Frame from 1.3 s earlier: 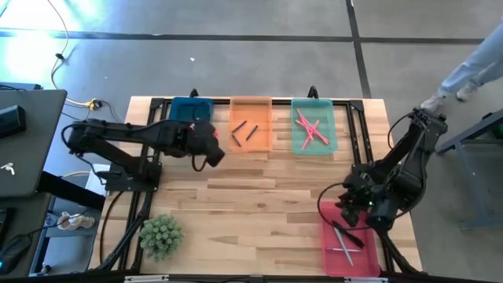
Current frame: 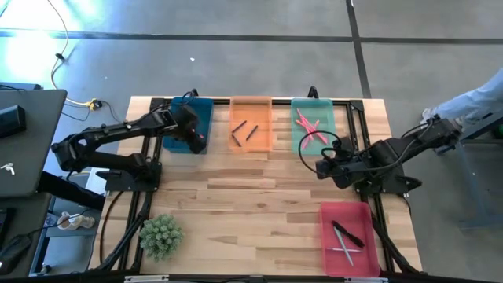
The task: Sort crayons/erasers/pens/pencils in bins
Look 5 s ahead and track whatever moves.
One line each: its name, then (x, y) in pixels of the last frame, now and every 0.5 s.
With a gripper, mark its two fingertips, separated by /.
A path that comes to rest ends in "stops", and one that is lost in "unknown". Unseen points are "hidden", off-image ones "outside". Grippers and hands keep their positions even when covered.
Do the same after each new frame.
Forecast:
robot's left gripper: (194, 136)/(198, 140) (206, 123)/(209, 129) (193, 128)/(194, 134) (195, 143)/(194, 149) (197, 148)/(197, 154) (198, 148)/(198, 150) stops
robot's right gripper: (318, 163)/(324, 162) (315, 149)/(321, 149) (300, 134)/(306, 131) (294, 122)/(300, 118) (300, 110)/(306, 107) (337, 100)/(342, 95) (348, 112)/(353, 106) (325, 135)/(328, 129) (318, 149)/(320, 144) (317, 153)/(319, 148) (317, 153)/(319, 147)

